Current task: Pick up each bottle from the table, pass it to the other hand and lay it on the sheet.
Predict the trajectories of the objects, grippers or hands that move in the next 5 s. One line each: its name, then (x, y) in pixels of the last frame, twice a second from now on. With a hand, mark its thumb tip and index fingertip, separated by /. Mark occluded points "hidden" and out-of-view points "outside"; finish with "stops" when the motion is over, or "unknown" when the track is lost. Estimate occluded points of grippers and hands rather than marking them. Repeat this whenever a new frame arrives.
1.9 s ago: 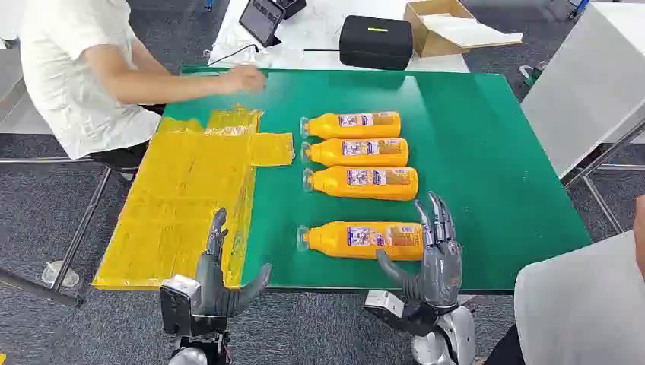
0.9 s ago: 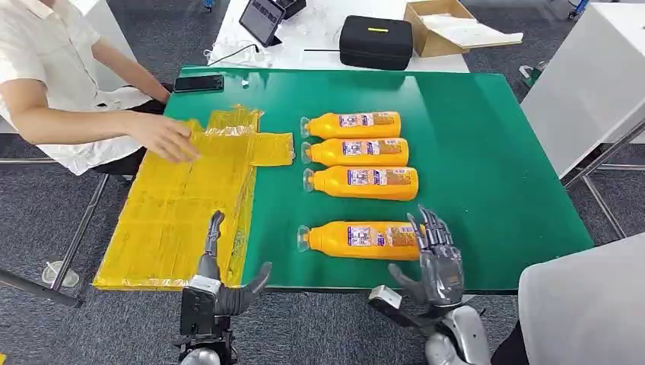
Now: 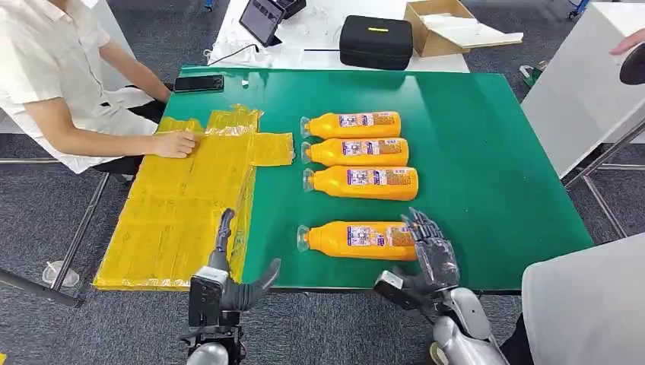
orange bottle: (365, 240) (365, 240) (365, 237) (360, 227) (353, 222) (345, 224) (349, 221) (355, 216) (337, 216) (285, 223) (256, 226)
white cylinder with black base: (640, 65) (617, 64) (612, 63) (598, 72) (595, 77) (612, 61) (625, 61) (636, 67) (641, 89) (637, 135) (638, 172)
left robot hand: (277, 260)/(230, 210) (281, 259)/(235, 208) (288, 262)/(248, 209) (290, 263)/(250, 207) (291, 263)/(252, 207) (291, 261)/(253, 207) (266, 259)/(239, 217) (236, 257)/(222, 230) (230, 257)/(220, 234) (258, 258)/(238, 228) (269, 254)/(245, 220)
right robot hand: (394, 268)/(403, 217) (379, 267)/(386, 215) (377, 260)/(390, 207) (373, 248)/(391, 200) (369, 241)/(387, 198) (365, 242)/(378, 201) (370, 244)/(385, 204) (377, 247)/(395, 206) (365, 249)/(382, 207) (326, 253)/(334, 206) (305, 257)/(306, 210)
human hand on the right: (643, 69)/(611, 52) (605, 70)/(579, 58) (597, 69)/(575, 57) (583, 82)/(567, 64) (580, 87)/(566, 69) (599, 66)/(579, 57) (613, 71)/(602, 52) (626, 85)/(625, 52) (629, 112)/(631, 76) (620, 159)/(610, 136) (627, 193)/(612, 174)

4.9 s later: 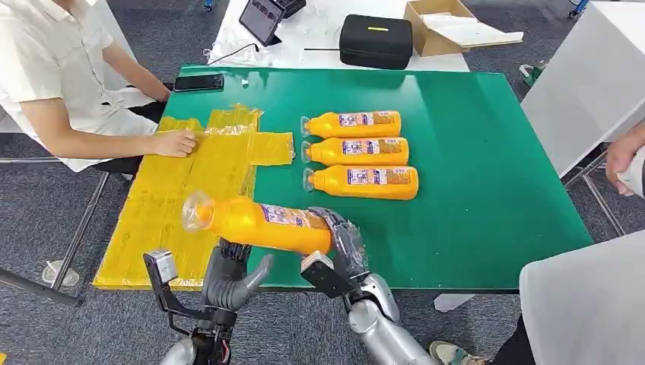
orange bottle: (260, 225) (242, 230) (230, 231) (223, 231) (204, 233) (195, 219) (198, 210) (203, 211) (210, 212) (219, 211) (224, 212)
white cylinder with black base: (638, 172) hidden hidden hidden hidden (567, 190) (566, 176) (566, 177) (568, 194) (582, 204) hidden
left robot hand: (270, 256)/(247, 224) (263, 245)/(239, 203) (260, 235)/(236, 194) (256, 231)/(236, 200) (238, 233)/(221, 207) (222, 231)/(191, 196) (218, 224)/(195, 187) (221, 222)/(211, 186) (227, 223)/(222, 185) (235, 224)/(226, 184) (244, 224)/(232, 186)
right robot hand: (308, 256)/(309, 209) (291, 263)/(290, 215) (283, 264)/(280, 216) (278, 264)/(275, 217) (269, 276)/(272, 217) (351, 244)/(395, 175) (415, 231)/(484, 149) (417, 237)/(478, 151) (415, 231)/(463, 153) (413, 229)/(453, 155) (410, 229)/(449, 156)
human hand on the right: (625, 192)/(609, 173) (637, 197)/(626, 178) (641, 214)/(633, 196) outside (633, 240)/(622, 207) (583, 192)/(563, 175) (540, 140)/(513, 148) (537, 137)/(511, 151) (542, 154)/(517, 160) (556, 165)/(533, 167) outside

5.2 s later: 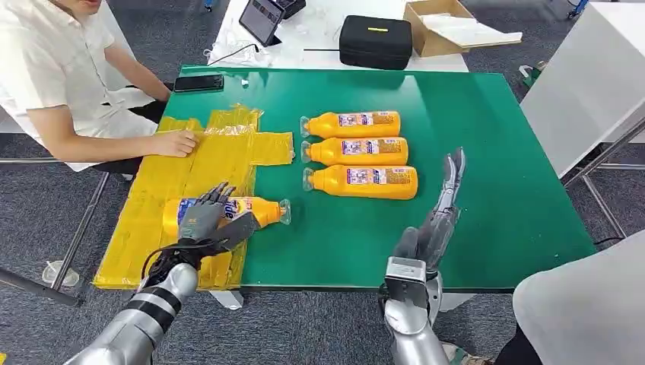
orange bottle: (224, 214) (226, 216) (226, 216) (226, 216) (226, 216) (215, 203) (218, 127) (219, 107) stops
orange bottle: (364, 182) (364, 182) (364, 182) (370, 213) (379, 215) (381, 216) (381, 216) (381, 216) (382, 216) (392, 214) (406, 211)
white cylinder with black base: hidden hidden (635, 12) (610, 22) (585, 60) (605, 59) (617, 50) (625, 40) (631, 38) (632, 36) (631, 43)
left robot hand: (248, 224)/(235, 188) (256, 236)/(253, 185) (281, 256)/(242, 188) (282, 257)/(236, 189) (291, 251)/(245, 181) (298, 250)/(251, 179) (299, 252)/(252, 179) (298, 252)/(252, 179) (296, 253)/(250, 180) (292, 256)/(245, 184) (293, 261)/(247, 188)
right robot hand: (409, 230)/(448, 156) (386, 239)/(427, 161) (389, 231)/(415, 180) (406, 226)/(432, 185) (382, 226)/(399, 183) (370, 227)/(382, 184) (365, 233)/(376, 191) (365, 234)/(375, 193) (370, 235)/(381, 193) (393, 234)/(407, 192) (408, 232)/(419, 197)
human hand on the left: (192, 134)/(198, 140) (185, 131)/(188, 140) (308, 161)/(317, 177) (319, 200)/(328, 215) (322, 190)/(331, 205) (248, 188)/(249, 210) (232, 115)/(238, 131) (186, 134)/(197, 144) (162, 146)/(173, 154) (152, 139)/(167, 146) (118, 117)/(149, 118)
human hand on the right: outside outside (639, 12)/(627, 1) (601, 29)/(574, 15) (575, 73)/(548, 58) (595, 76)/(568, 56) (610, 68)/(583, 48) (617, 56)/(598, 34) (624, 54)/(611, 29) (626, 51)/(613, 26) (626, 55)/(608, 36)

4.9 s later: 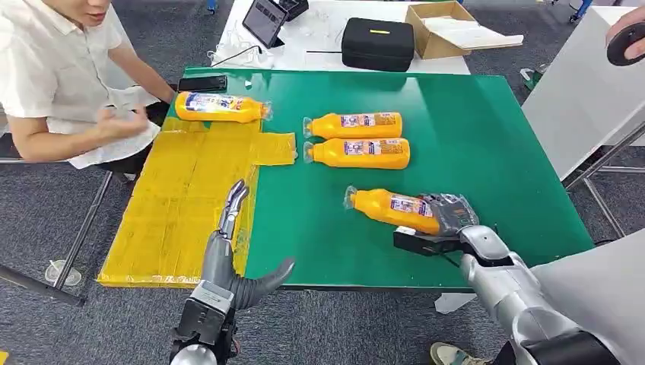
orange bottle: (408, 212) (398, 210) (378, 208) (343, 209) (289, 216) (268, 224) (266, 224) (265, 224) (248, 219) (180, 209) (179, 216)
white cylinder with black base: (631, 43) hidden hidden hidden hidden hidden hidden hidden hidden (595, 174) (571, 181)
left robot hand: (292, 260)/(247, 188) (294, 264)/(248, 188) (289, 269)/(248, 200) (287, 269)/(251, 207) (295, 262)/(259, 205) (295, 253)/(258, 188) (291, 240)/(267, 188) (290, 240)/(266, 191) (273, 230)/(245, 190) (208, 219)/(166, 184) (207, 222)/(180, 189)
right robot hand: (408, 232)/(420, 197) (408, 234)/(414, 199) (386, 241)/(396, 198) (350, 249)/(362, 199) (302, 256)/(310, 203) (292, 268)/(294, 213) (282, 268)/(291, 214) (280, 270)/(289, 215) (276, 278)/(274, 208) (350, 262)/(363, 198) (374, 253)/(393, 192)
human hand on the left: (109, 110)/(144, 111) (157, 144)/(170, 148) (166, 150)/(175, 154) (162, 149)/(170, 153) (152, 148)/(157, 153) (150, 146)/(155, 152) (159, 138)/(165, 144) (164, 132)/(170, 138) (163, 130)/(169, 136) (140, 103)/(150, 112) (146, 117)/(155, 124)
human hand on the right: (626, 55)/(608, 36) outside outside outside outside outside outside outside outside (574, 136)/(554, 137) (555, 143)/(533, 145)

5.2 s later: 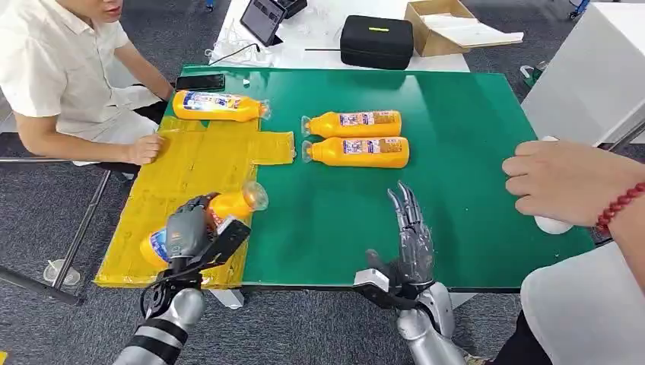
orange bottle: (200, 225) (207, 226) (210, 226) (213, 226) (214, 226) (214, 226) (214, 226) (214, 226) (214, 226) (210, 195) (209, 148)
orange bottle: (358, 152) (358, 152) (358, 152) (358, 152) (358, 152) (358, 152) (366, 157) (373, 180) (378, 206) (381, 220) (381, 220)
white cylinder with black base: (552, 186) (558, 196) (594, 181) (630, 166) hidden hidden hidden hidden hidden (609, 59) (624, 52)
left robot hand: (228, 228)/(216, 195) (235, 231)/(229, 197) (240, 231)/(233, 195) (244, 232)/(236, 193) (249, 233)/(237, 192) (272, 245)/(247, 183) (279, 255)/(241, 188) (285, 255)/(246, 186) (292, 253)/(253, 183) (297, 252)/(258, 181) (299, 253)/(259, 182)
right robot hand: (370, 251)/(389, 190) (363, 255)/(380, 196) (361, 254)/(378, 196) (360, 253)/(375, 197) (360, 256)/(375, 197) (361, 267)/(371, 209) (398, 252)/(413, 200) (392, 245)/(404, 196) (378, 239)/(386, 194) (370, 237)/(376, 194) (369, 237)/(376, 196)
human hand on the left: (158, 136)/(164, 141) (157, 137)/(163, 142) (157, 139)/(163, 144) (157, 140)/(163, 146) (157, 136)/(163, 142) (272, 140)/(282, 151) (315, 153)/(321, 167) (296, 173)/(304, 188) (271, 195)/(281, 209) (239, 181)/(246, 196) (208, 145)/(217, 160)
human hand on the right: (539, 149)/(516, 150) (542, 158)/(518, 161) (582, 134)/(560, 136) (622, 110)/(603, 111) outside outside outside outside outside (601, 78)/(573, 57) (617, 73)/(597, 49)

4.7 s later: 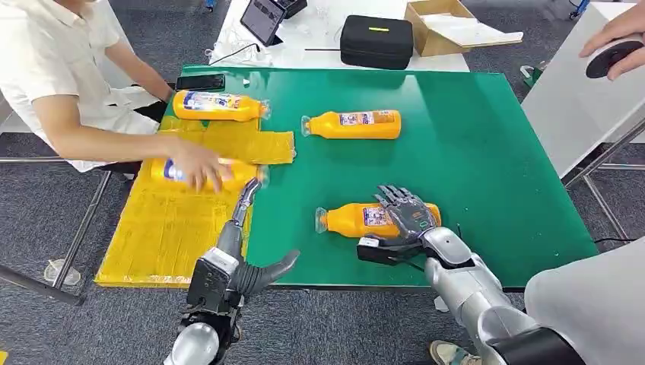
orange bottle: (207, 173) (210, 135) stops
orange bottle: (381, 220) (381, 220) (392, 215) (397, 216) (379, 211) (361, 206) (343, 209) (324, 226) (306, 242) (295, 253) (297, 253)
white cylinder with black base: (617, 56) (628, 50) (624, 55) (638, 37) hidden hidden hidden hidden hidden hidden hidden
left robot hand: (297, 252)/(258, 181) (299, 253)/(259, 182) (298, 254)/(259, 184) (299, 255)/(259, 185) (301, 265)/(268, 200) (303, 275)/(276, 215) (305, 279)/(282, 221) (306, 273)/(284, 213) (308, 268)/(286, 206) (308, 263)/(292, 207) (308, 260)/(302, 217)
right robot hand: (369, 238)/(375, 196) (369, 237)/(376, 196) (379, 232)/(388, 196) (385, 231)/(394, 199) (370, 229)/(384, 194) (356, 227)/(373, 190) (341, 233)/(359, 194) (327, 252)/(341, 209) (313, 271)/(322, 225) (305, 283)/(312, 235) (305, 284)/(314, 236)
human hand on the left: (226, 163)/(231, 178) (199, 135)/(210, 150) (153, 163)/(159, 170) stops
human hand on the right: (609, 77)/(580, 54) (622, 71)/(605, 46) (615, 74)/(597, 52) (641, 44)/(612, 36) outside outside outside outside outside outside outside

